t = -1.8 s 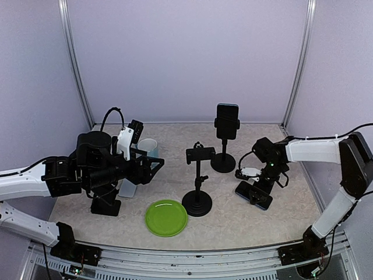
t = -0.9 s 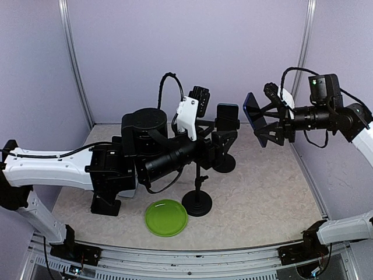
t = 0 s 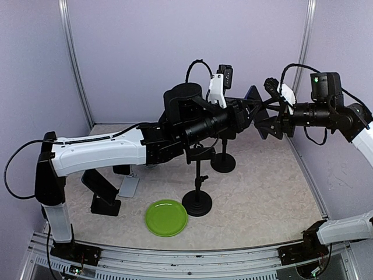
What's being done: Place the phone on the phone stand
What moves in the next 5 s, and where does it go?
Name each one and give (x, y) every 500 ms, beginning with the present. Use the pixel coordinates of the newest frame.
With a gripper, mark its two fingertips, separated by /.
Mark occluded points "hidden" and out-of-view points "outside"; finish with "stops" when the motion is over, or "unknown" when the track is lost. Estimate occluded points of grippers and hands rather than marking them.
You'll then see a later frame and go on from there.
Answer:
black phone with blue edge: (257, 112) (258, 110) (259, 109) (259, 115) (238, 121) (211, 157) (191, 187) (189, 185) (188, 183) (190, 182) (195, 159)
robot's left gripper: (249, 102)/(259, 104) (254, 100)/(258, 100) (256, 99)/(259, 100) (258, 104)/(260, 105) (240, 103)/(241, 104) (194, 133)/(195, 135) (194, 173)/(195, 174) (190, 170)/(191, 172) (190, 170)/(191, 171) (191, 167)/(192, 169) (197, 146)/(198, 148)
robot's right gripper: (256, 123)/(263, 106) (256, 121)/(264, 104) (256, 120)/(265, 103) (261, 127)/(268, 103) (273, 106)/(271, 81) (236, 138)/(233, 123) (221, 160)/(217, 147) (213, 160)/(210, 151) (211, 156)/(209, 150) stops

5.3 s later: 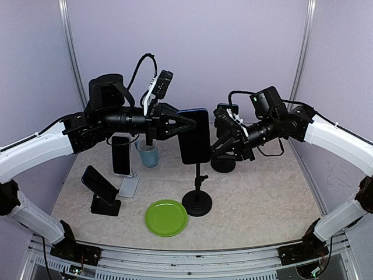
black phone with blue edge: (194, 136) (196, 141) (197, 146) (199, 149) (202, 146) (208, 144) (208, 145) (205, 146) (200, 146) (198, 148) (197, 150)
robot's left gripper: (195, 123)/(195, 124) (212, 136)/(211, 137) (204, 134)/(203, 135) (198, 136)/(198, 137) (198, 135)/(198, 136) (210, 132)/(210, 133) (209, 134)/(210, 135) (206, 134)/(206, 135) (200, 136)/(201, 139) (190, 125)/(196, 134) (147, 115)/(158, 123)
robot's right gripper: (212, 158)/(211, 153) (212, 159)/(210, 154) (211, 158)/(209, 153) (211, 156)/(209, 151) (218, 155)/(216, 150) (223, 153)/(222, 149) (222, 154)/(221, 150) (225, 160)/(222, 145) (230, 164)/(225, 143) (234, 160)/(231, 137) (252, 132)/(265, 115)

